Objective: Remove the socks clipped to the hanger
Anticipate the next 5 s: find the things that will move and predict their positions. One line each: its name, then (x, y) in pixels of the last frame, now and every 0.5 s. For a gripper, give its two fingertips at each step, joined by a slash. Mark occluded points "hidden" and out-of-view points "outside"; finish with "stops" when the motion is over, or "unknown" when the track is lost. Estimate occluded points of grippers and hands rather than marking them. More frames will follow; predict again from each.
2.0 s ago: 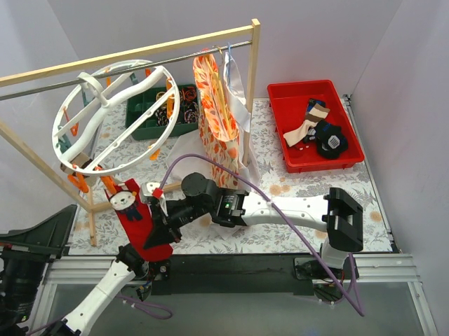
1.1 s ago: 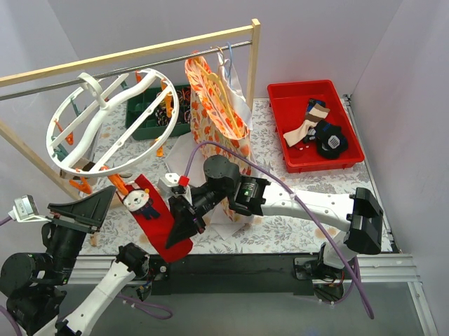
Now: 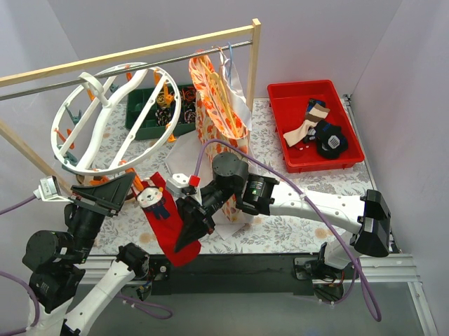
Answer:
red sock with cartoon figure: (166, 220) (168, 220) (195, 239) (248, 205) (284, 168) (298, 145) (297, 141) stops
orange floral garment: (220, 127) (221, 127) (219, 126) (214, 127) (208, 128) stops
robot's left gripper: (132, 173)/(132, 172) (135, 170)/(136, 169) (135, 167)/(136, 167) (134, 166)/(135, 166) (133, 167)/(134, 166) (132, 165)/(133, 164) (133, 164)/(134, 164) (131, 164)/(132, 163) (129, 164)/(130, 164) stops
robot's right gripper: (173, 251)/(173, 251) (174, 252)/(174, 252) (188, 249)/(188, 249) (241, 203)/(241, 203) (288, 165)/(288, 165) (308, 137)/(308, 137) (285, 121)/(307, 127) (259, 142)/(282, 137) (258, 205)/(258, 173) (206, 261)/(191, 226) (145, 236)/(153, 207)

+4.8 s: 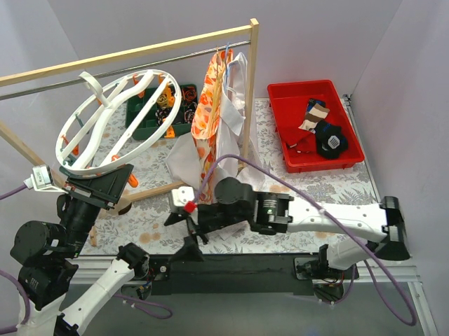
brown and beige striped sock: (105, 196) (104, 196) (103, 196) (101, 196) (100, 196) (98, 197) (97, 197) (101, 194) (113, 196) (125, 203) (132, 207)
robot's left gripper: (129, 164)/(129, 164) (127, 164)/(126, 163) (127, 164)/(126, 163) (127, 165)/(126, 164) (127, 167)/(126, 166) (125, 167)/(124, 167) (129, 167)/(129, 166) (121, 186)/(119, 185) (80, 220)/(78, 221) (76, 211)/(78, 206) (89, 187)/(94, 181)
robot's right gripper: (168, 258)/(164, 225) (126, 228)/(138, 200) (96, 229)/(109, 201) (96, 203)/(102, 196) (107, 210)/(108, 209) (82, 214)/(100, 188) (94, 195)/(95, 194) (111, 196)/(111, 196) (124, 204)/(124, 204) (132, 209)/(132, 209) (138, 214)/(138, 214)

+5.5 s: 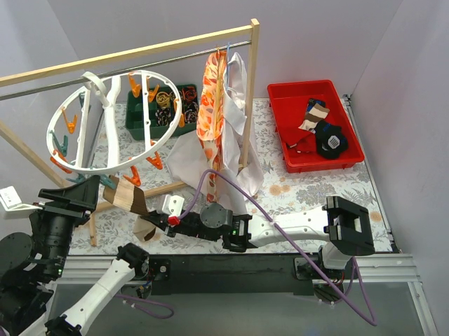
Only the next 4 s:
brown and beige striped sock: (135, 206) (138, 209) (142, 212) (188, 222) (232, 211) (270, 179) (281, 152) (291, 126) (298, 109)
white round clip hanger: (114, 122) (119, 118) (124, 113) (118, 118) (113, 119) (116, 114) (114, 118) (113, 121) (112, 123)
robot's left gripper: (90, 183)/(96, 175) (103, 177)/(110, 170) (106, 170)/(106, 170) (107, 172)/(110, 169) (103, 186)/(109, 183) (136, 202)/(141, 205) (163, 213)/(165, 222) (172, 216)/(171, 223) (189, 209)/(189, 211)
robot's right gripper: (140, 215)/(140, 215) (144, 215)/(144, 215) (153, 218)/(153, 218) (190, 224)/(190, 224) (238, 209)/(238, 209) (286, 175)/(286, 175) (304, 116)/(304, 116) (288, 116)/(312, 119) (272, 179)/(297, 179)

